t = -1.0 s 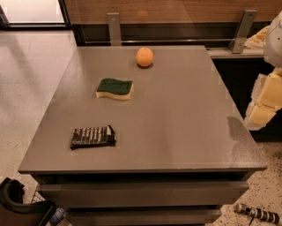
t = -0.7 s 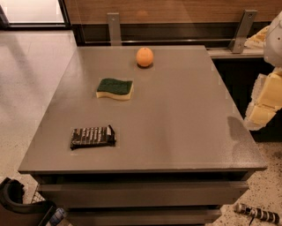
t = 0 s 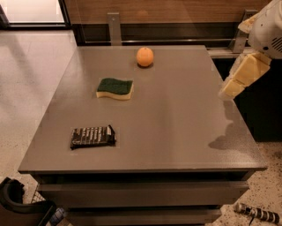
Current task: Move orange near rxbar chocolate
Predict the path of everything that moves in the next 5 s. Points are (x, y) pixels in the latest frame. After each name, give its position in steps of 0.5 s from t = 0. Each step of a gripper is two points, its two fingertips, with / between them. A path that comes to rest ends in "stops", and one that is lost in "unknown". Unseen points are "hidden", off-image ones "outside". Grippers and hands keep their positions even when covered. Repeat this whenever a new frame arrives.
robot gripper: (223, 98)/(223, 90) (195, 79)/(196, 74) (180, 69)/(179, 64) (175, 69)/(174, 64) (161, 68)/(161, 63) (146, 65)/(150, 58) (140, 63)/(146, 55) (138, 61)/(146, 52) (137, 59)/(146, 50) (136, 59)/(144, 50) (135, 59)/(143, 50)

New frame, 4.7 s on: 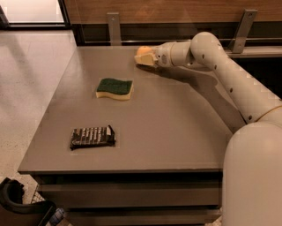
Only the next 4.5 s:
orange: (145, 55) (144, 54) (149, 51) (158, 46) (167, 42) (156, 66) (145, 90) (137, 108) (137, 114) (137, 118)
robot gripper: (135, 59)/(144, 50) (134, 58)/(143, 49) (139, 56)/(148, 46) (147, 52)/(157, 41) (155, 49)/(166, 37) (144, 74)/(155, 59) (133, 99)/(145, 81) (125, 118)/(137, 98) (125, 125)/(137, 104) (125, 130)/(137, 109)

